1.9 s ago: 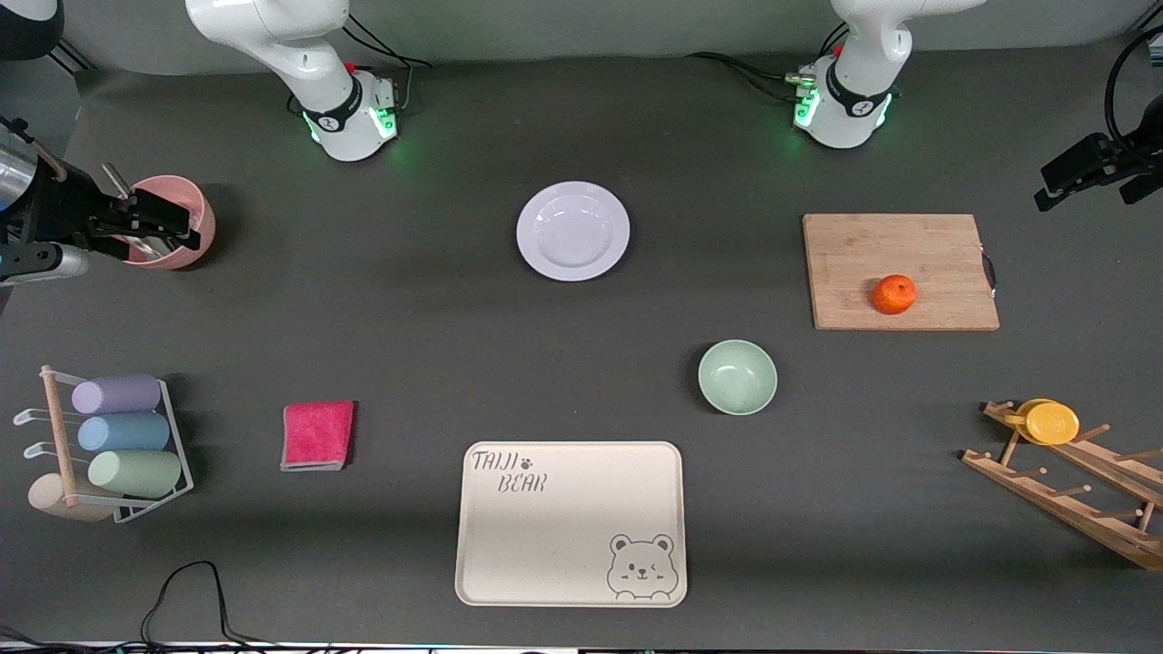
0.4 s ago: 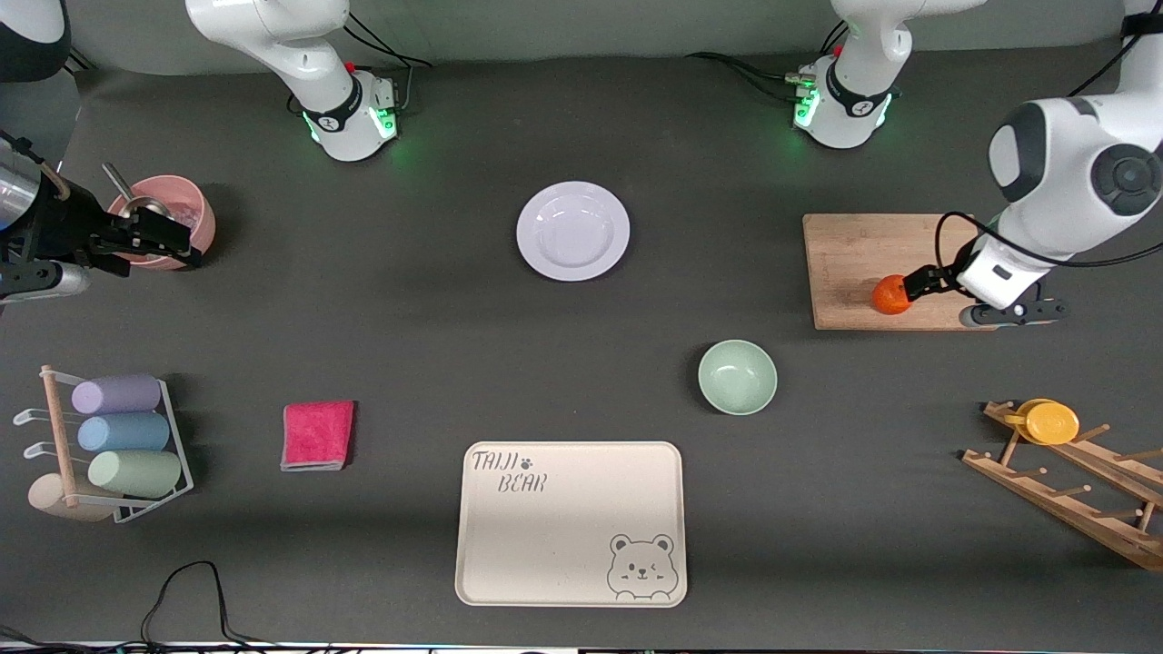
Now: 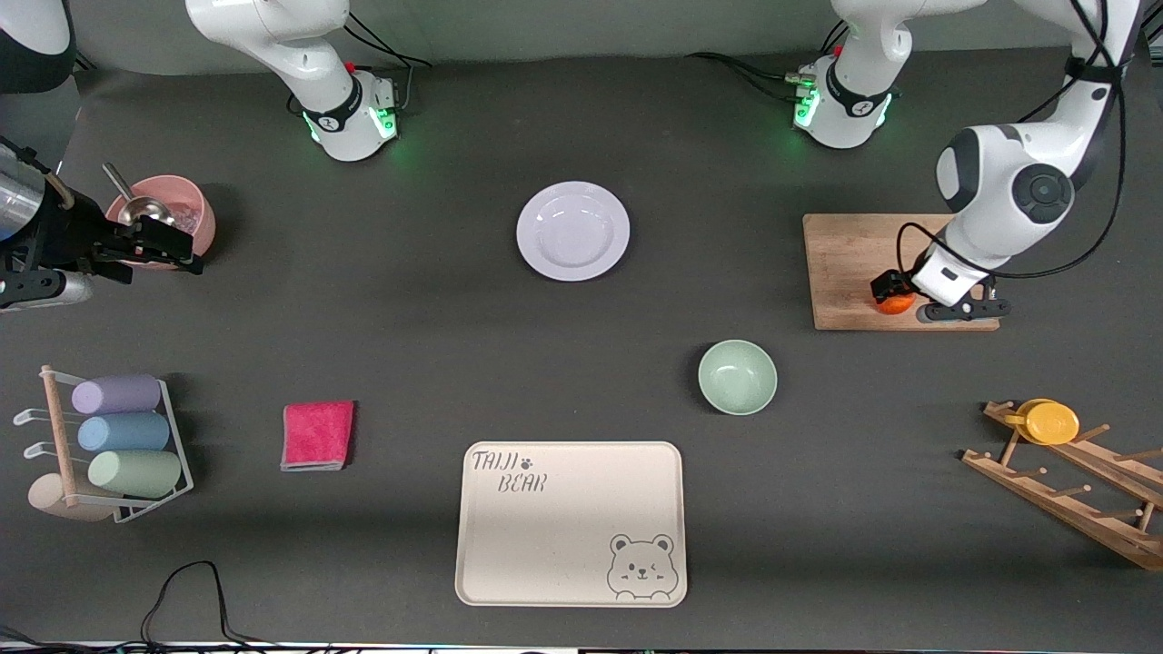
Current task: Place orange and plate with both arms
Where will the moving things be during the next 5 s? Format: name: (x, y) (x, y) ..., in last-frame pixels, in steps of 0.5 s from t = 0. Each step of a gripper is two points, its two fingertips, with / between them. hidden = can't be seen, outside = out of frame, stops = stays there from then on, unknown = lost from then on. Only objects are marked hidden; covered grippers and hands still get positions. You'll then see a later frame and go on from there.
orange: (894, 294) (888, 296) (885, 296) (894, 293) (895, 282) (791, 235) (661, 203) (613, 209) (598, 223) (584, 236) (578, 242)
robot's left gripper: (880, 298)/(928, 295) (862, 295)/(909, 292) (864, 295)/(898, 293) (866, 295)/(900, 293) (883, 281)/(923, 281) (774, 234)/(818, 232) (619, 188)/(660, 182) (584, 207)/(619, 200) (569, 218)/(602, 210) (560, 235)/(592, 227) (546, 243)/(590, 232)
robot's right gripper: (133, 277)/(198, 268) (144, 289)/(208, 281) (146, 291)/(209, 283) (172, 289)/(225, 280) (257, 280)/(290, 274) (315, 276)/(343, 274) (351, 268)/(374, 265) (389, 270)/(407, 267) (422, 265)/(434, 258) (439, 263)/(451, 257) (453, 256)/(465, 249)

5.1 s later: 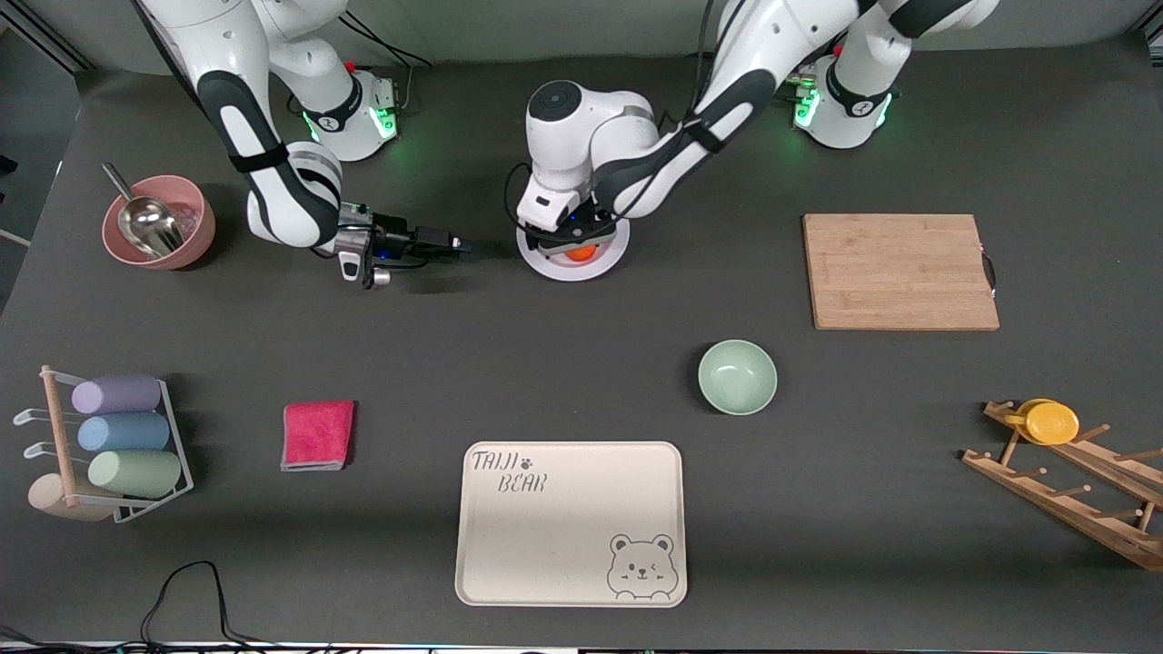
orange: (578, 242) (578, 242) (578, 242) (578, 242) (578, 242) (578, 242) (580, 241) (582, 239) (585, 236) (588, 263) (585, 306)
pale lavender plate: (572, 231) (572, 231) (572, 231) (572, 231) (572, 231) (572, 231) (574, 230) (577, 228) (579, 225) (584, 251) (581, 291)
robot's left gripper: (548, 254)/(594, 242) (627, 280)/(684, 276) (855, 253)/(927, 249) (987, 212)/(1062, 206) (980, 214)/(1056, 211) (986, 220)/(1063, 216) (1011, 217)/(1090, 212) (1025, 210)/(1101, 205) (1028, 212)/(1104, 207) stops
robot's right gripper: (460, 254)/(471, 247) (485, 249)/(497, 241) (504, 245)/(516, 230) (517, 243)/(528, 221) (519, 248)/(530, 222) (525, 252)/(537, 226) (534, 250)/(541, 236) (540, 245)/(541, 244) (542, 243)/(543, 242) (548, 257)/(548, 256) (536, 310)/(536, 309)

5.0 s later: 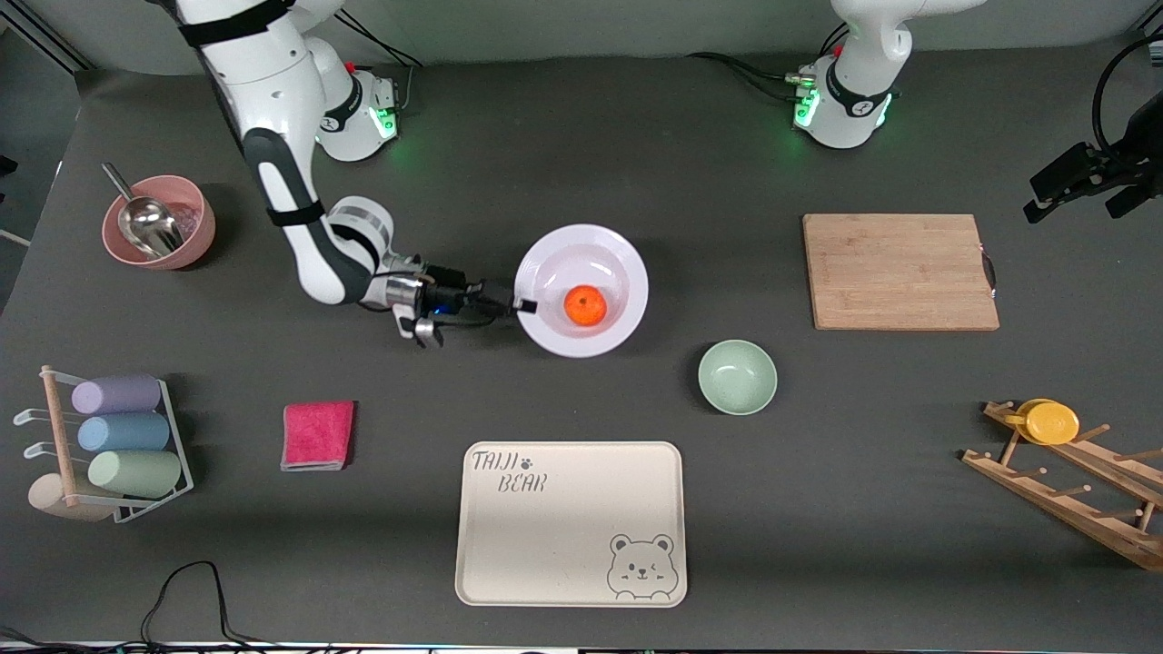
orange: (585, 305) (563, 395) (556, 482) (559, 523) (561, 536) (564, 537) (568, 534) stops
pale lavender plate: (581, 291) (561, 373) (555, 460) (559, 503) (561, 517) (563, 519) stops
robot's right gripper: (536, 309)/(537, 308) (509, 390)/(509, 390) (499, 476)/(499, 477) (508, 516)/(508, 517) (510, 525)/(511, 525) (515, 525)/(515, 525) (521, 522)/(522, 522) (511, 526)/(517, 530) (459, 541)/(479, 544) (337, 499)/(382, 491) (246, 422)/(304, 410)

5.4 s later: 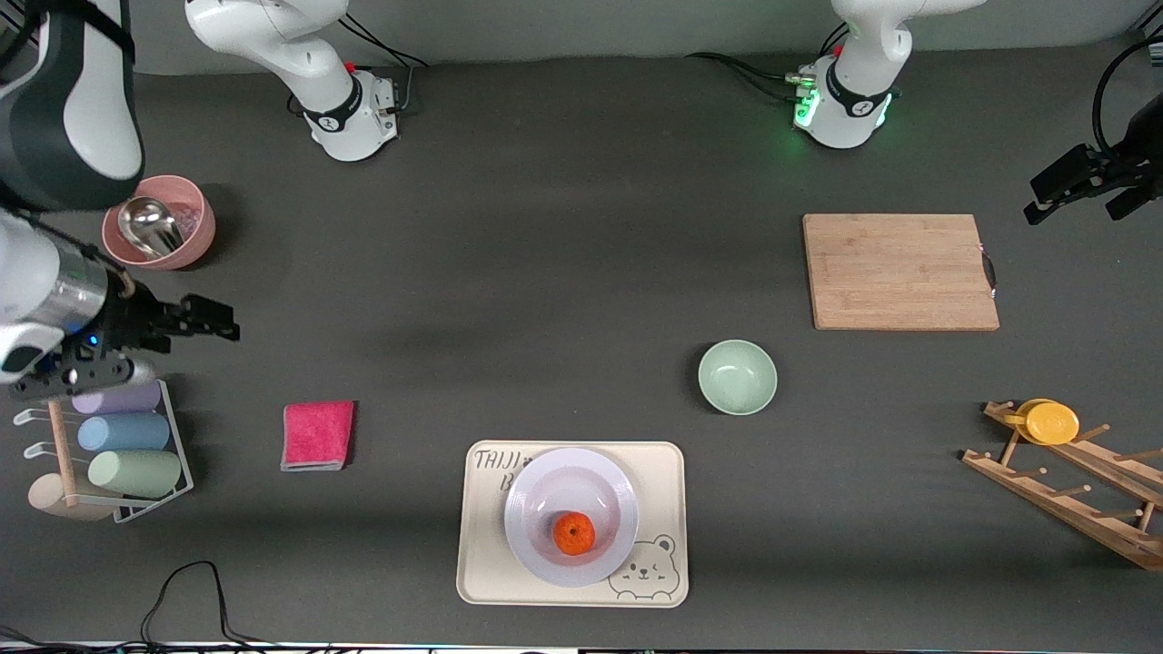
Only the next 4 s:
robot's left gripper: (1032, 218)/(1109, 213) (1033, 218)/(1110, 213) (1035, 218)/(1112, 213) (1048, 224)/(1128, 216) (1040, 217)/(1119, 210) (1032, 217)/(1111, 211) (1012, 216)/(1093, 213) (1004, 228)/(1089, 227) (1022, 229)/(1106, 225)
robot's right gripper: (171, 347)/(235, 335) (155, 310)/(222, 295) (149, 306)/(217, 297) (97, 289)/(166, 284) (163, 251)/(230, 243) (122, 252)/(187, 250) (111, 265)/(179, 263) (108, 276)/(176, 274) (112, 277)/(180, 275)

